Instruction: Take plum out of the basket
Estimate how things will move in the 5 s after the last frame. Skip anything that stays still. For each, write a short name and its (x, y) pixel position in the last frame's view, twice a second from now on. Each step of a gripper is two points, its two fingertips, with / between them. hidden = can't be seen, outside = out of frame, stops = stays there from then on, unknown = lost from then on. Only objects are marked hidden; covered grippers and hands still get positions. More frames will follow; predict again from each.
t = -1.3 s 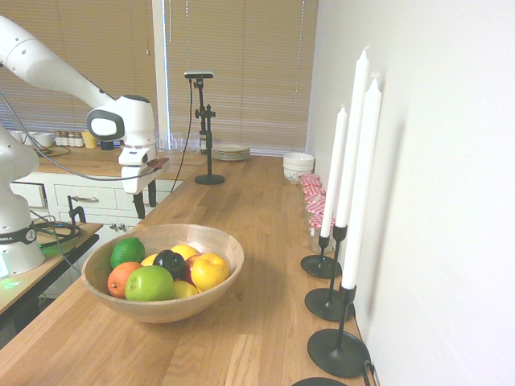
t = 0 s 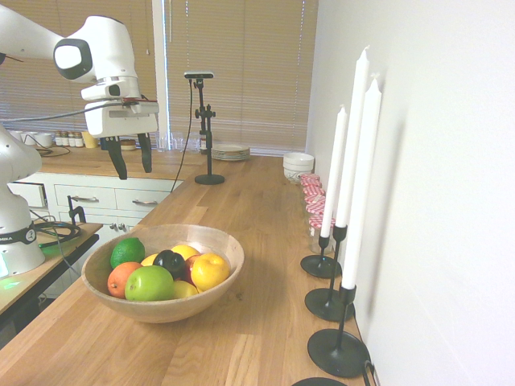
dark plum: (169, 265) (169, 265) (169, 265) (170, 266) (170, 265) (170, 264) (172, 243) (176, 191) (180, 140) (196, 162) (216, 202)
green lime: (128, 255) (128, 255) (128, 255) (128, 255) (121, 260) (113, 266) (108, 270) stops
orange: (126, 281) (126, 281) (126, 281) (126, 281) (128, 285) (131, 290) stops
green apple: (150, 287) (150, 287) (150, 287) (150, 289) (157, 289) (165, 289) stops
red apple: (196, 269) (196, 269) (196, 269) (197, 269) (198, 264) (200, 259) (199, 257) (195, 259) (191, 262) stops
yellow lemon: (184, 258) (184, 258) (184, 258) (185, 257) (178, 256) (169, 255) (164, 254) stops
yellow-green fruit: (182, 294) (182, 294) (182, 294) (183, 294) (186, 292) (190, 290) stops
robot gripper: (123, 179)/(148, 172) (127, 221)/(155, 208) (138, 243)/(167, 228) (143, 264)/(171, 245) (149, 269)/(174, 251) (157, 271)/(177, 255) (164, 251)/(180, 238) (170, 198)/(183, 188) (177, 145)/(185, 139) (195, 165)/(199, 159) (216, 204)/(216, 198)

